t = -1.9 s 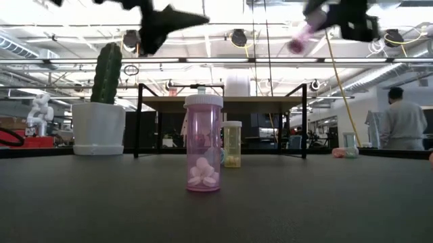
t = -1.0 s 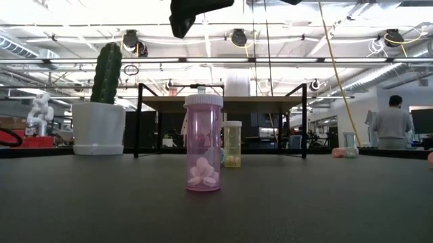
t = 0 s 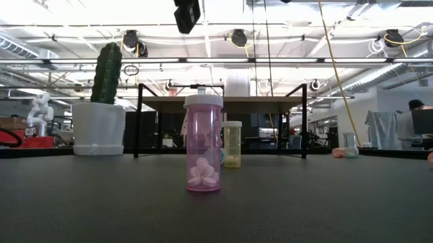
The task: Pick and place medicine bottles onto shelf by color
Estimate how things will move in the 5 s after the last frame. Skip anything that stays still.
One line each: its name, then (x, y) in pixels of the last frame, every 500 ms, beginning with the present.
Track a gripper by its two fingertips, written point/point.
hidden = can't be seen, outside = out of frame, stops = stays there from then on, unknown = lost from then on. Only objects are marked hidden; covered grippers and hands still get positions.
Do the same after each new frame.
pink pill bottle: hidden hidden hidden hidden hidden (233, 8) (227, 49) (222, 85) (223, 93) stops
left gripper: outside outside outside outside outside (220, 41)/(228, 11) (187, 36)/(198, 14) (158, 34)/(170, 20) (152, 36)/(164, 24) stops
right gripper: outside outside outside outside outside (229, 1)/(227, 0) (221, 42)/(223, 40) (215, 78)/(219, 77) (216, 87)/(220, 85) (217, 89)/(222, 87) (221, 83)/(222, 80)

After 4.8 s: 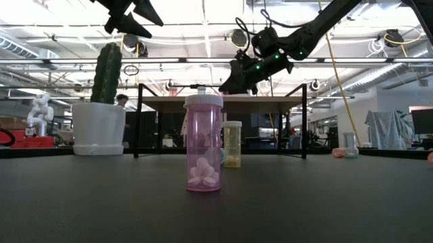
left gripper: (152, 36)/(164, 25) (152, 35)/(164, 22) (141, 45)/(152, 28) (161, 39)/(167, 21) (190, 28)/(189, 9) (223, 17)/(216, 0) (264, 6)/(254, 0) outside outside outside outside
right gripper: (218, 90)/(223, 88) (225, 73)/(222, 69) (240, 26)/(237, 18) outside outside outside (359, 42)/(354, 31) (363, 52)/(361, 40) (354, 43)/(350, 32) (379, 80)/(369, 73) (401, 114)/(386, 107)

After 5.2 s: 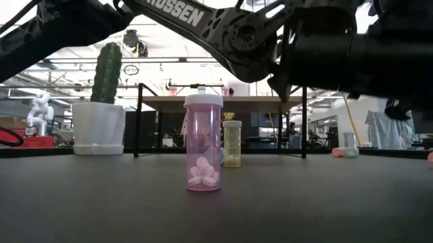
right gripper: (402, 119)/(387, 112) outside outside outside outside outside outside outside outside outside (382, 83)/(369, 81)

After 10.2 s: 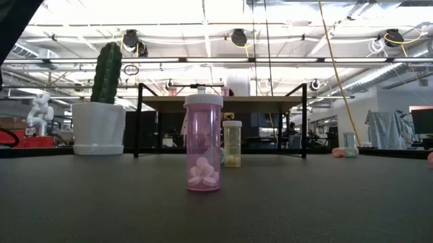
yellow pill bottle: hidden hidden hidden hidden hidden hidden (246, 71) (249, 93) stops
left gripper: outside outside outside outside outside outside (187, 35)/(193, 26) (171, 60)/(178, 52) (170, 58)/(178, 49) (163, 45)/(170, 36) (153, 32)/(161, 19)
right gripper: outside outside outside outside outside outside (240, 63)/(242, 61) (242, 87)/(246, 85) (244, 87)/(246, 85) (253, 77)/(247, 72) (259, 46)/(248, 40)

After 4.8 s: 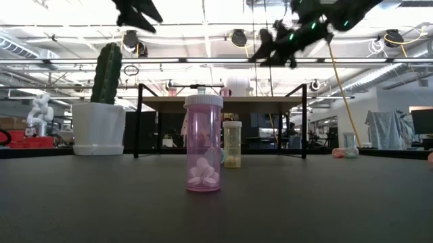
left gripper: (156, 32)/(162, 22) (150, 32)/(159, 16) (137, 20)/(144, 4) (54, 31)/(84, 7) (100, 35)/(119, 5) (202, 42)/(208, 11) (302, 65)/(319, 39) (361, 67)/(388, 44) (393, 110)/(428, 93) (411, 133)/(432, 120) (426, 151)/(432, 141)
right gripper: (260, 65)/(248, 61) (258, 24)/(248, 15) outside (302, 41)/(309, 16) (324, 61)/(325, 41) (353, 81)/(347, 67) (382, 87)/(373, 75) (404, 96)/(395, 83) (411, 98)/(397, 94) (413, 111)/(398, 104) (412, 123)/(398, 114)

